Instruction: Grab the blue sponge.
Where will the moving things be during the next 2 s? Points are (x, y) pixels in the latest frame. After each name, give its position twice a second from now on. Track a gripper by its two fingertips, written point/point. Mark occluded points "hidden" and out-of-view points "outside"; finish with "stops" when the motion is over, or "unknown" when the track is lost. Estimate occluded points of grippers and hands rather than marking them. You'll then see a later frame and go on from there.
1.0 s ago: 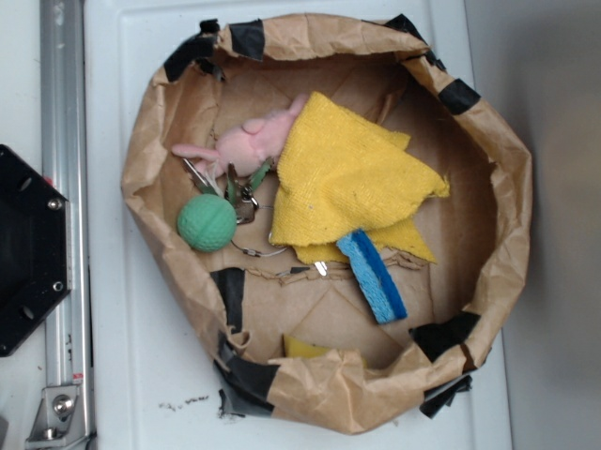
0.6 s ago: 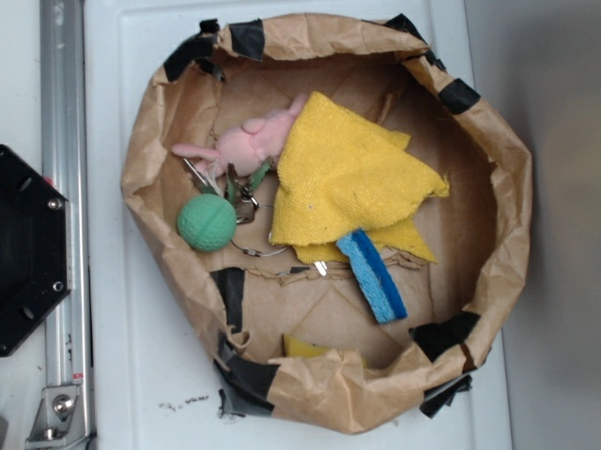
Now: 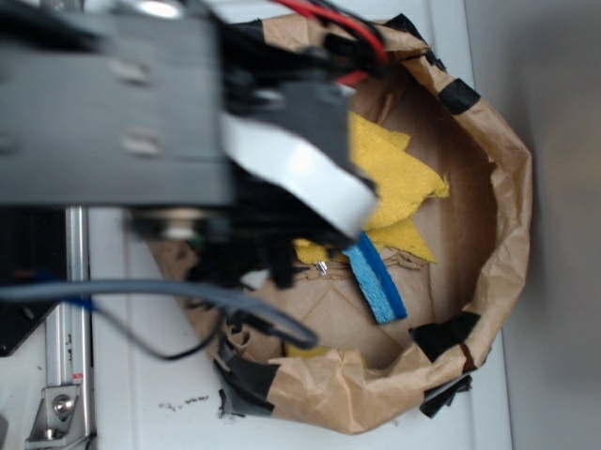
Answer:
yellow cloth: (349, 182) (356, 182) (387, 180) (394, 176) (346, 155)
yellow sponge: (324, 356) (327, 357) (342, 359) (356, 361) (359, 362)
black robot gripper: (280, 274)/(299, 122) (351, 288)/(368, 169) (377, 319)/(414, 229) (387, 321)/(418, 269) (366, 242)/(383, 208)

